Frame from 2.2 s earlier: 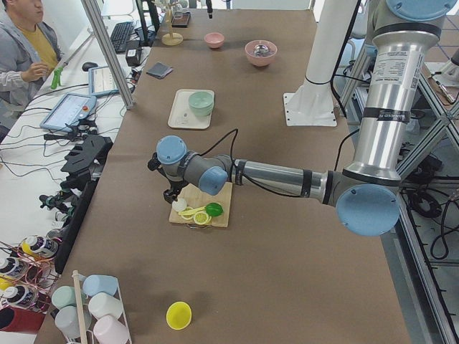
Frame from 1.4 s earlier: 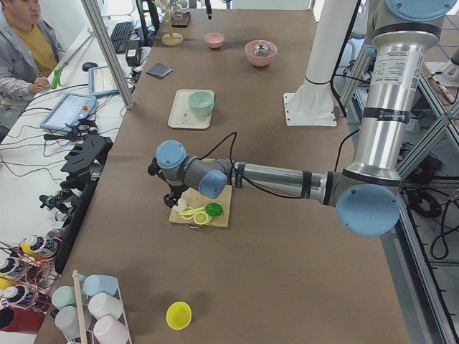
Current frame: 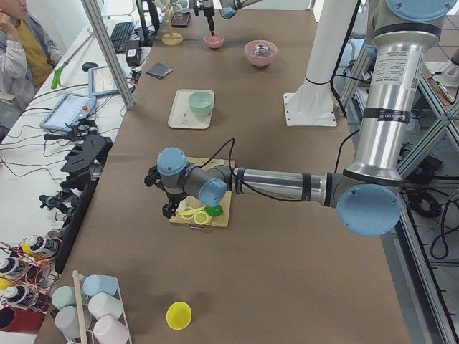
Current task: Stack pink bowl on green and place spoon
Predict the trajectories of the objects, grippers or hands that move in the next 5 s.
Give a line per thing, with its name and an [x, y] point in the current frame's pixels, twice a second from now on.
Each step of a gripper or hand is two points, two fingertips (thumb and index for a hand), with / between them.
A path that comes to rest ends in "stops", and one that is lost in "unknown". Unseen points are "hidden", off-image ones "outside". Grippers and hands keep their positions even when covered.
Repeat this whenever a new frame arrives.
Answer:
small pink bowl: [214, 40] [209, 43] [205, 46] [200, 49] [197, 62] [195, 75] [195, 84] [196, 90] [199, 97] stops
white spoon: [212, 168] [212, 168] [212, 168] [212, 168] [212, 168] [212, 168] [212, 168] [212, 168] [212, 168] [212, 163] [213, 156]
person's hand: [4, 16]/[10, 16] [7, 16]/[13, 17] [9, 15]/[16, 17] [12, 14]/[18, 17] [12, 14]/[19, 18] [12, 15]/[19, 18] [10, 15]/[16, 18] [6, 16]/[11, 18] stops
robot's left gripper: [173, 215]/[187, 196] [172, 214]/[185, 195] [179, 204]/[186, 185] [187, 177]/[187, 160] [192, 176]/[191, 160] [194, 177]/[192, 162] [195, 177]/[192, 161] [196, 176]/[192, 161] [198, 178]/[194, 163] [206, 176]/[200, 163] [207, 173]/[205, 170]
robot's right gripper: [212, 35]/[211, 30] [214, 39]/[214, 37] [211, 39]/[211, 38] [201, 45]/[201, 45] [198, 62]/[198, 61] [199, 74]/[199, 74] [198, 81]/[199, 80] [202, 87]/[202, 87] [205, 90]/[206, 90] [202, 89]/[209, 86] [200, 87]/[209, 84]

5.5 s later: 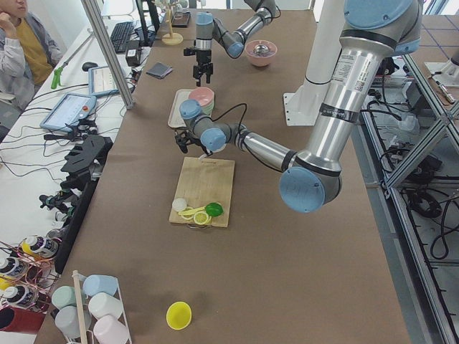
white spoon: [213, 150] [209, 129] [206, 107] [202, 91] [200, 95] [197, 100] stops
robot's left gripper: [208, 155]/[208, 154] [200, 128]/[200, 127] [195, 105]/[194, 104] [194, 94]/[194, 93] [194, 97]/[193, 89] [189, 138]/[191, 122] [181, 199]/[190, 180] [194, 239]/[201, 216] [197, 243]/[203, 220] stops
robot's right gripper: [198, 85]/[207, 82] [194, 63]/[203, 61] [198, 39]/[203, 38] [203, 30]/[206, 27] [203, 28]/[206, 26] [205, 24]/[207, 20] [207, 15]/[207, 10] stops

